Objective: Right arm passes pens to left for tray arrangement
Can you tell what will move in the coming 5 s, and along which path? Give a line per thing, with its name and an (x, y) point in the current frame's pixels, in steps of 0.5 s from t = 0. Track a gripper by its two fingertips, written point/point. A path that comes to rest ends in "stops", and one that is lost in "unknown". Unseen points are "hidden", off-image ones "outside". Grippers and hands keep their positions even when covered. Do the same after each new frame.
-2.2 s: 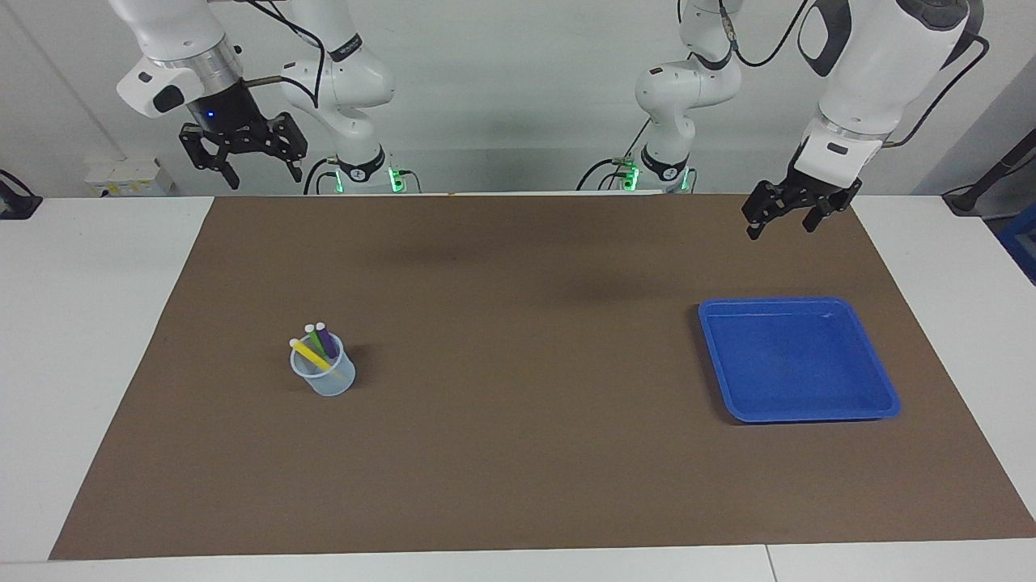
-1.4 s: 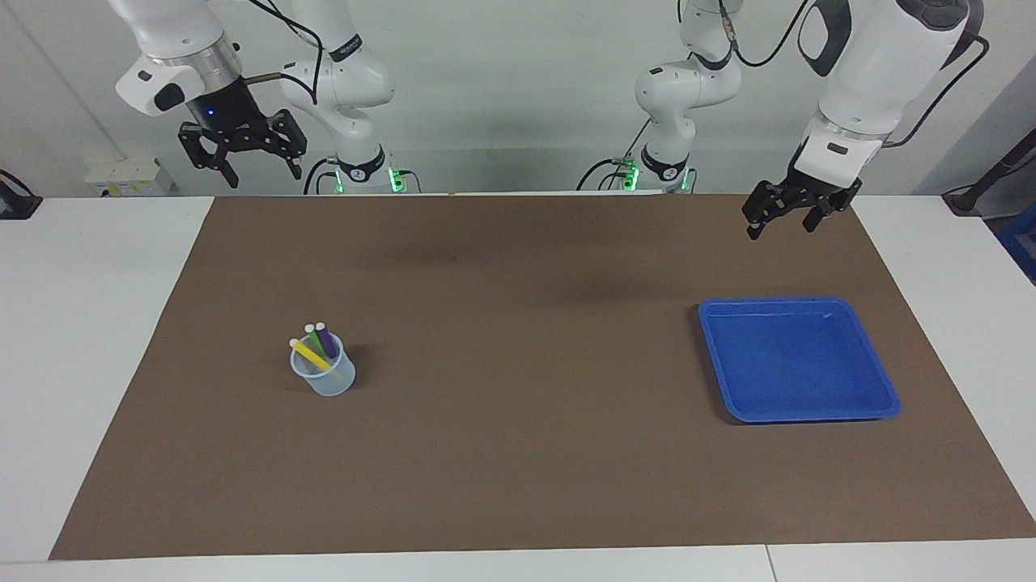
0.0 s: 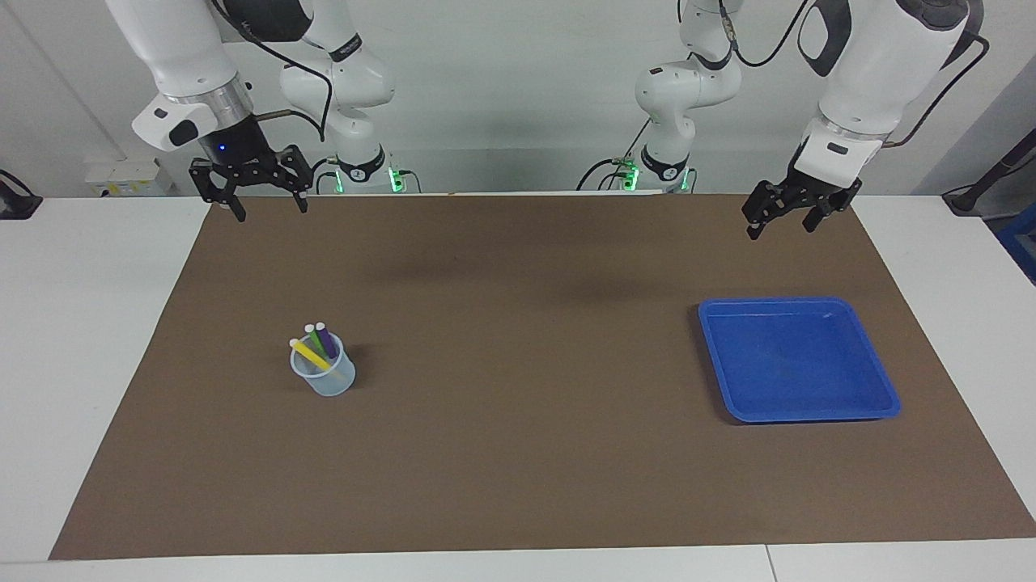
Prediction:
robot's left gripper: (756, 235)/(808, 227) (756, 235)/(808, 227) (759, 235)/(811, 227) (773, 235)/(823, 226) (776, 233)/(825, 223) (775, 231)/(824, 222) (774, 256)/(820, 248) (740, 260)/(783, 253) (684, 262)/(715, 254) (647, 268)/(666, 254) (629, 267)/(642, 247)
robot's right gripper: (245, 218)/(302, 209) (257, 241)/(309, 241) (272, 271)/(314, 279) (283, 288)/(317, 304) (279, 294)/(324, 302) (277, 305)/(328, 288) (293, 320)/(329, 287) (316, 326)/(331, 300) (324, 334)/(331, 314) (325, 335)/(331, 317) (324, 333)/(327, 326)

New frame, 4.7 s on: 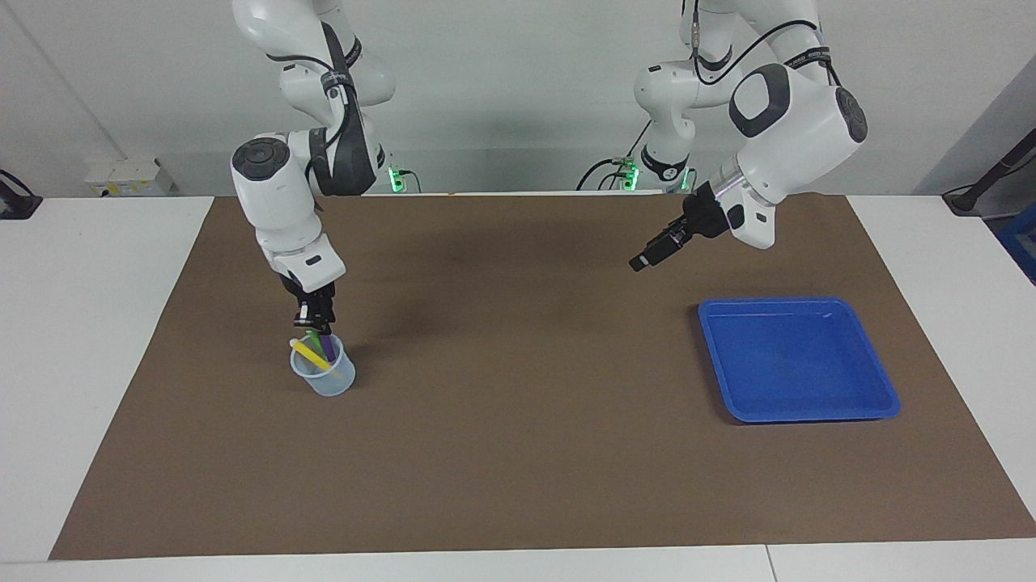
robot's left gripper: (639, 268)/(655, 252) (629, 266)/(642, 246) (629, 262)/(643, 241) (633, 256)/(649, 232) (633, 253)/(649, 230) (625, 256)/(639, 232) stops
robot's right gripper: (325, 335)/(330, 322) (324, 333)/(327, 326) (323, 335)/(326, 327) (320, 336)/(323, 328) (315, 338)/(319, 327) (312, 339)/(318, 326) (314, 338)/(319, 325) (311, 338)/(316, 325) (312, 337)/(315, 328) (311, 337)/(315, 329) (288, 336)/(292, 329)

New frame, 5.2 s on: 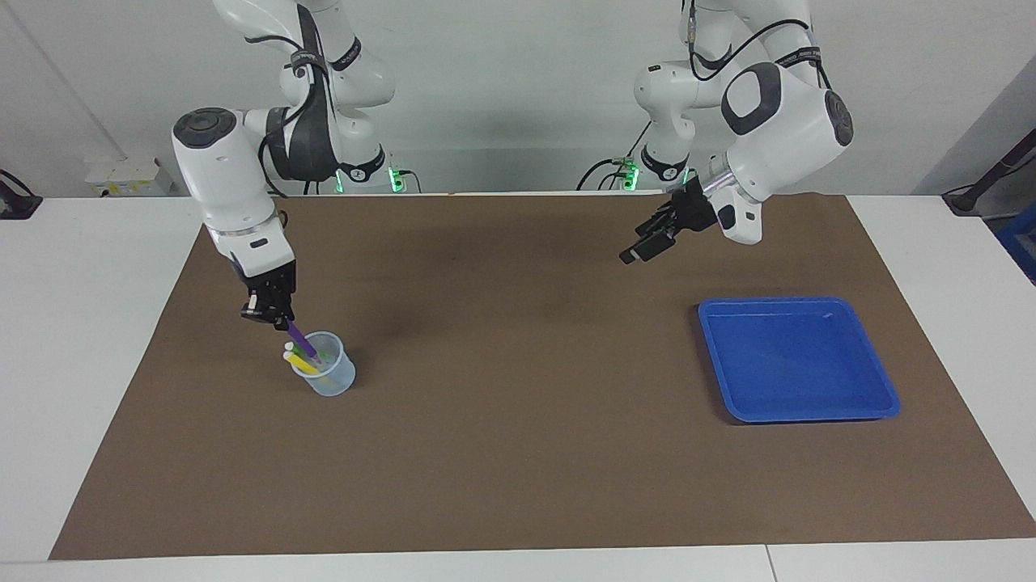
purple pen: (309, 348) (318, 323) (364, 279) (417, 268) (482, 252) (509, 243) (527, 234) (534, 233) (540, 230) stops
robot's left gripper: (626, 260)/(639, 236) (622, 259)/(637, 235) (623, 260)/(638, 237) (606, 255)/(616, 226) (578, 245)/(583, 214) (549, 244)/(549, 213) (536, 245)/(535, 215) (536, 249)/(538, 226) (535, 250)/(537, 230) (534, 245)/(536, 230) (544, 243)/(545, 228)
robot's right gripper: (283, 328)/(287, 321) (286, 293)/(291, 285) (349, 256)/(358, 250) (407, 241)/(417, 237) (462, 224)/(471, 222) (506, 209)/(515, 207) (515, 207)/(523, 206) (521, 205)/(530, 204) (527, 202)/(536, 201) stops

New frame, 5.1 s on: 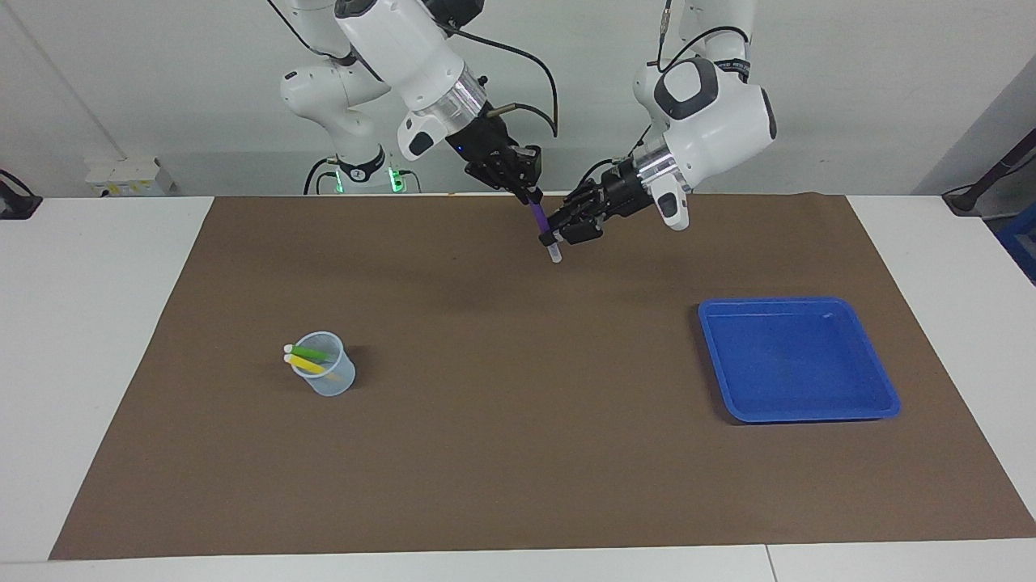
purple pen: (544, 228) (546, 226) (547, 228) (563, 234) (596, 246) (645, 266) (713, 296) (748, 315) (794, 340) (820, 354) (834, 358)
robot's left gripper: (544, 243)/(545, 228) (541, 237)/(542, 232) (542, 237)/(542, 232) (558, 246)/(560, 241) (591, 257)/(595, 254) (661, 278)/(667, 277) (719, 305)/(726, 306) (754, 324)/(762, 324) (797, 343)/(805, 343) (820, 360)/(828, 360) (829, 359)/(837, 358)
robot's right gripper: (530, 200)/(538, 199) (530, 200)/(538, 199) (527, 201)/(540, 200) (500, 201)/(543, 198) (445, 215)/(492, 208) (363, 249)/(416, 236) (291, 296)/(343, 280) (267, 321)/(315, 303) (277, 328)/(319, 312) (270, 336)/(305, 323) (271, 338)/(300, 328)

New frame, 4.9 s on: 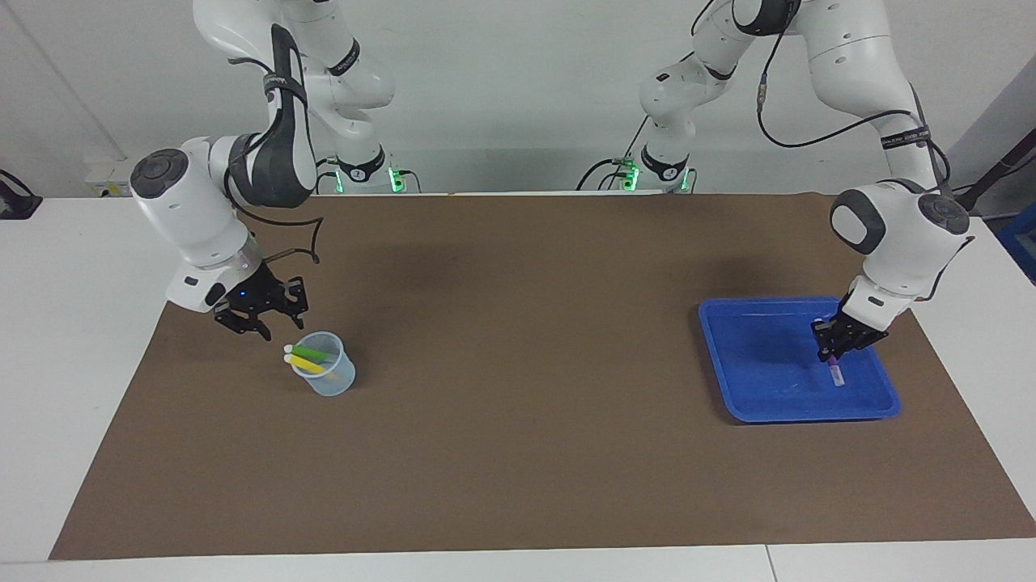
green pen: (317, 357) (317, 357) (317, 357) (317, 357) (317, 357) (316, 358) (314, 358) (307, 344) (301, 303) (338, 263) (417, 249)
robot's left gripper: (826, 359)/(834, 359) (839, 360)/(847, 360) (840, 362)/(848, 362) (841, 364)/(849, 364) (839, 367)/(846, 366) (839, 367)/(846, 367) (837, 367)/(845, 367) (836, 367)/(844, 367) (831, 367)/(851, 366) (822, 364)/(865, 363) (821, 360)/(865, 360)
robot's right gripper: (270, 337)/(300, 327) (279, 344)/(304, 336) (282, 345)/(305, 338) (283, 352)/(304, 346) (284, 354)/(302, 349) (290, 353)/(300, 350) (290, 352)/(301, 350) (286, 339)/(296, 336) (283, 296)/(294, 293) (318, 254)/(330, 250) (414, 237)/(425, 234)

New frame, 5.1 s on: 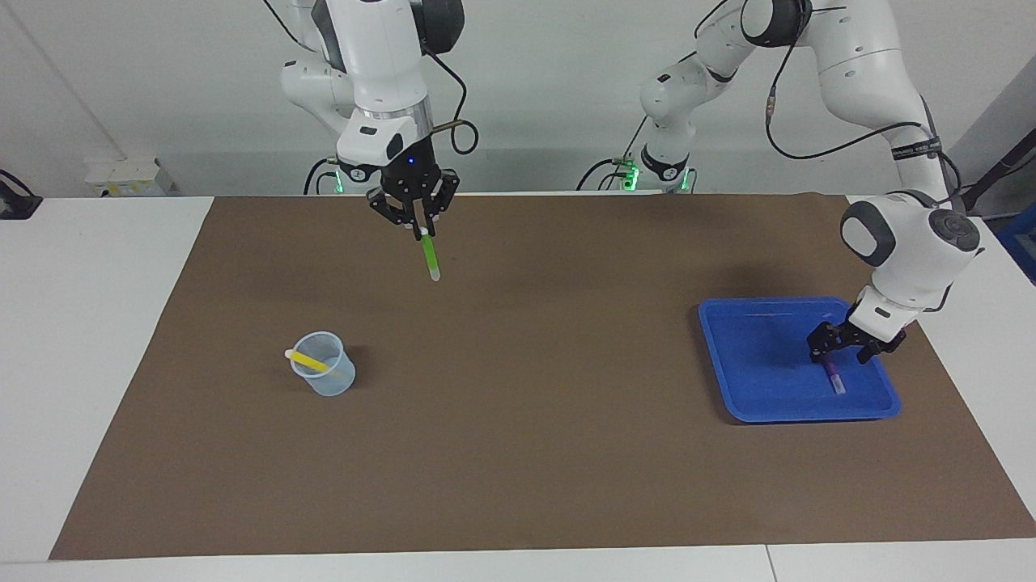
green pen: (427, 247) (491, 253) (529, 261) (556, 262) (594, 255) (612, 254) (617, 254) (617, 254) (604, 290) (575, 338) (562, 352)
robot's left gripper: (819, 360)/(863, 360) (785, 353)/(823, 350) (729, 324)/(756, 310) (689, 300)/(702, 274) (657, 284)/(664, 248) (650, 283)/(651, 244) (627, 276)/(630, 242) (616, 270)/(618, 251) (616, 267)/(618, 252) (617, 260)/(617, 260) (618, 269)/(620, 251)
robot's right gripper: (419, 237)/(430, 234) (481, 237)/(492, 235) (515, 241)/(524, 240) (552, 239)/(559, 239) (583, 232)/(590, 234) (592, 233)/(599, 234) (595, 232)/(603, 233) (595, 232)/(603, 233) (594, 232)/(604, 234) (592, 233)/(604, 235) (585, 238)/(599, 239)

